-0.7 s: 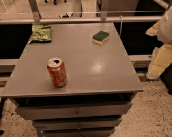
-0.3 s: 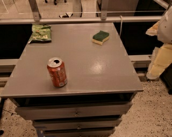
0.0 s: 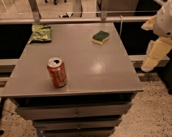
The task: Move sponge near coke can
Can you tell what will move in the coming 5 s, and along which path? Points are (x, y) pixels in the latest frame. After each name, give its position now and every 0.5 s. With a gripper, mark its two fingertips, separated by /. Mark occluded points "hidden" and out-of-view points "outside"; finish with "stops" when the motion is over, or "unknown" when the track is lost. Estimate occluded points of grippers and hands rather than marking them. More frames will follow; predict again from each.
green and yellow sponge: (101, 37) (101, 37) (101, 37) (101, 37) (101, 37) (101, 37) (100, 38) (100, 38) (99, 38) (95, 45) (92, 54)
robot gripper with yellow fingers: (142, 27)/(144, 70) (126, 21)/(122, 57) (115, 21)/(105, 50) (111, 25)/(99, 47) (108, 28)/(94, 44) (105, 31)/(93, 42) (102, 33)/(93, 41) (98, 34)/(93, 39) (95, 35)/(93, 38) (92, 40)/(90, 44) (89, 49)/(88, 54)

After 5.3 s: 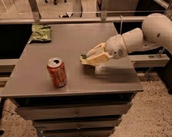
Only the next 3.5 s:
green and yellow sponge: (89, 60) (84, 67) (80, 72) (77, 75) (78, 79) (78, 82) stops
robot gripper with yellow fingers: (87, 55)/(87, 60) (81, 61)/(82, 67) (77, 66)/(77, 72) (73, 70)/(74, 76) (74, 65)/(79, 85) (78, 59)/(86, 90) (84, 54)/(90, 86) (99, 40)/(100, 68)

